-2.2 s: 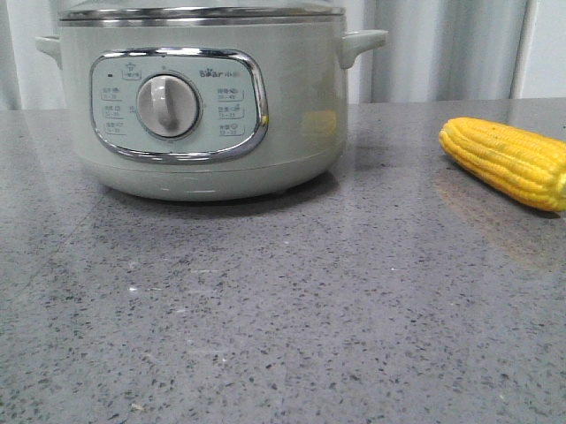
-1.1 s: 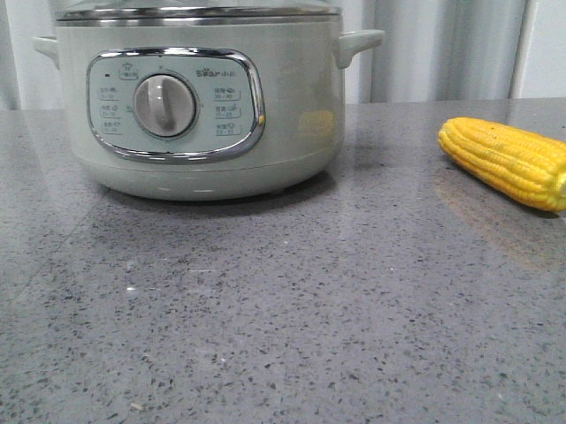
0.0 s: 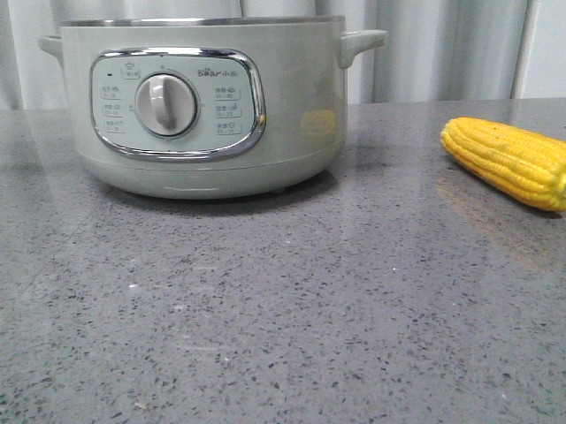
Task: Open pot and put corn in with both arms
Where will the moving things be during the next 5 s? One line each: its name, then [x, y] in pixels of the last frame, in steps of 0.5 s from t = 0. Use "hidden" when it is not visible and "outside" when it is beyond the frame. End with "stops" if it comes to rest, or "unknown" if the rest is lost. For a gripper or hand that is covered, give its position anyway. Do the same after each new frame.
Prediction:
yellow corn cob: [509, 163] [509, 163] [509, 163] [509, 163] [509, 163] [504, 100] [418, 5] [263, 4] hidden hidden hidden

